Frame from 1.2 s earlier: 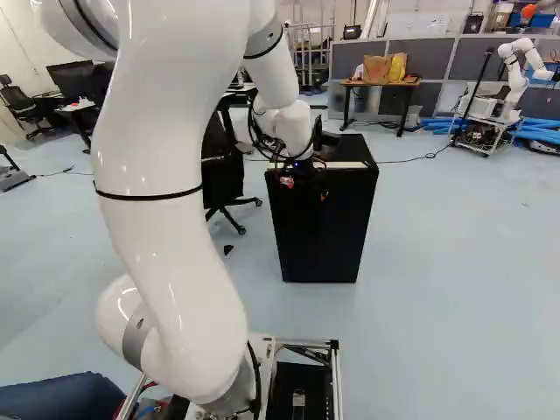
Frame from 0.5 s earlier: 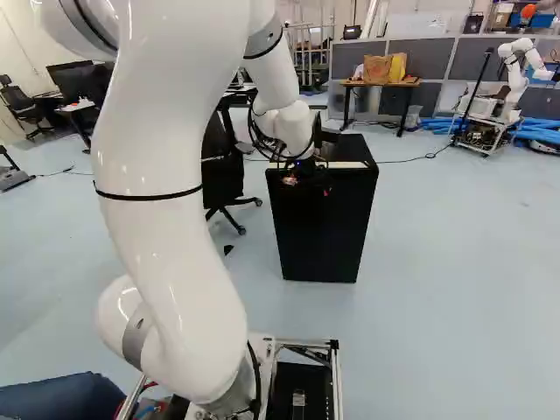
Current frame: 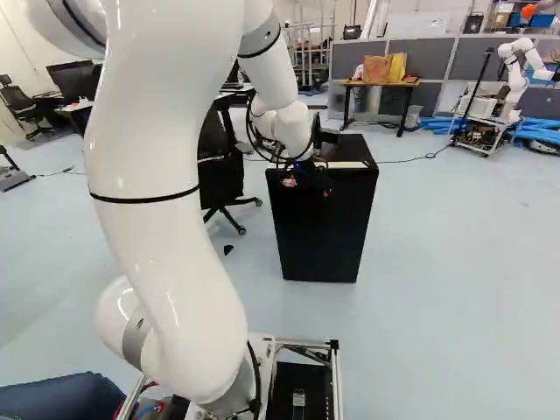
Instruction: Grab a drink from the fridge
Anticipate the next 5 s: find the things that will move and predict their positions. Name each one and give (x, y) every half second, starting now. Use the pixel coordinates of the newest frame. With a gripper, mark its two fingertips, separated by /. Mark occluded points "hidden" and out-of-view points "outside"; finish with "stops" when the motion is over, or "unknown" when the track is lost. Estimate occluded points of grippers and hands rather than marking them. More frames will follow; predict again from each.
black robot gripper: (297, 197)/(324, 195) (294, 200)/(323, 198) (297, 197)/(327, 195) (301, 182)/(331, 184) (303, 167)/(335, 170) (303, 153)/(334, 156) (302, 145)/(332, 147) (301, 140)/(331, 142) stops

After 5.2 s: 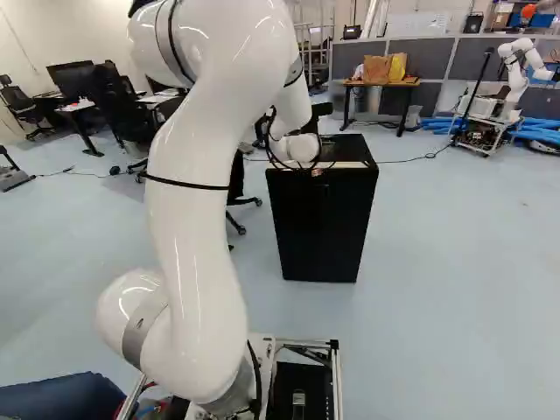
red drink can: hidden hidden (318, 144) (320, 139) (320, 136) (318, 134) (312, 135) (300, 140) (287, 151) (275, 165) (263, 179)
black robot gripper: (305, 140)/(333, 142) (306, 142)/(333, 143) (312, 142)/(327, 143) (312, 138)/(328, 139) (312, 135)/(328, 136) (310, 133)/(326, 134) (304, 134)/(320, 135) (292, 139)/(309, 140) (278, 150)/(296, 151) (265, 164)/(284, 165) (253, 178)/(273, 179)

